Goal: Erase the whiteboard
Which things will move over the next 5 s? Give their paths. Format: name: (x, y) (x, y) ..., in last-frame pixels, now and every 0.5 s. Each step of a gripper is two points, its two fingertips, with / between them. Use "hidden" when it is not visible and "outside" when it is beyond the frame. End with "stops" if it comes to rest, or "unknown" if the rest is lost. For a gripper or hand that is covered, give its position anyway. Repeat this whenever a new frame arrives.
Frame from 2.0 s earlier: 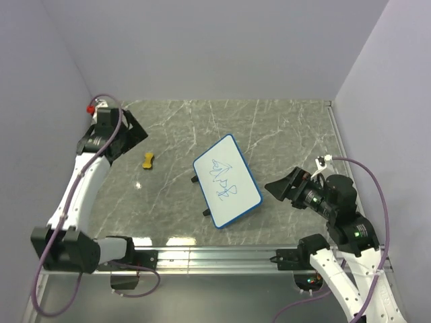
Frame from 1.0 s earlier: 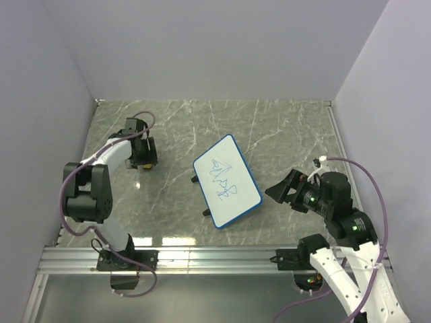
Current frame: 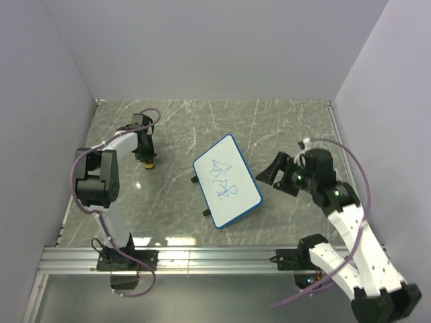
yellow bone-shaped eraser: (149, 160) (198, 172) (231, 198) (238, 199) (224, 192) (216, 194) (237, 204) (213, 197) (227, 192) (235, 187) (233, 180)
robot's left gripper: (150, 161)/(151, 161) (199, 172)/(200, 172) (232, 199)/(233, 199) (240, 199)/(241, 199) (224, 193)/(225, 193) (216, 197)/(217, 197) (239, 208)/(240, 209) (212, 198)/(213, 198) (234, 191)/(235, 191) (226, 183)/(227, 183) (215, 176)/(216, 176)
robot's right gripper: (257, 177)/(273, 185) (241, 163)/(256, 170) (240, 180)/(245, 182) (241, 181)/(243, 181) stops

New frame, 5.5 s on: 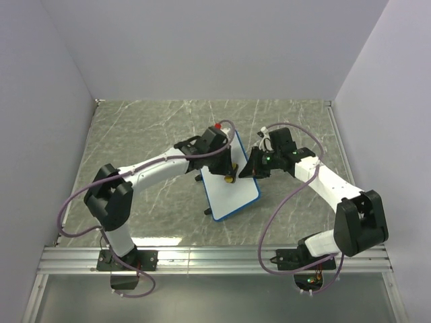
yellow bone-shaped eraser: (231, 173) (224, 159) (236, 154) (227, 152) (210, 148) (224, 142) (214, 132) (180, 135) (169, 175) (170, 191) (172, 192)
robot's left gripper: (232, 174)/(233, 174) (200, 164)/(201, 164) (228, 157)/(229, 157) (226, 152)/(227, 152) (207, 153)/(207, 153) (236, 144)/(237, 144) (220, 137)/(221, 137) (170, 135)/(171, 134) (158, 185)/(166, 183) (150, 195)/(172, 187) (166, 175)/(188, 167)
robot's right gripper: (240, 177)/(241, 177) (238, 175)/(239, 175) (238, 174)/(238, 175) (238, 174)/(239, 174) (237, 173)/(237, 173) (237, 174)/(238, 174) (237, 178)/(238, 178) (238, 186)/(243, 188) (237, 187)/(252, 191) (252, 182)/(270, 185) (260, 188)/(278, 190)

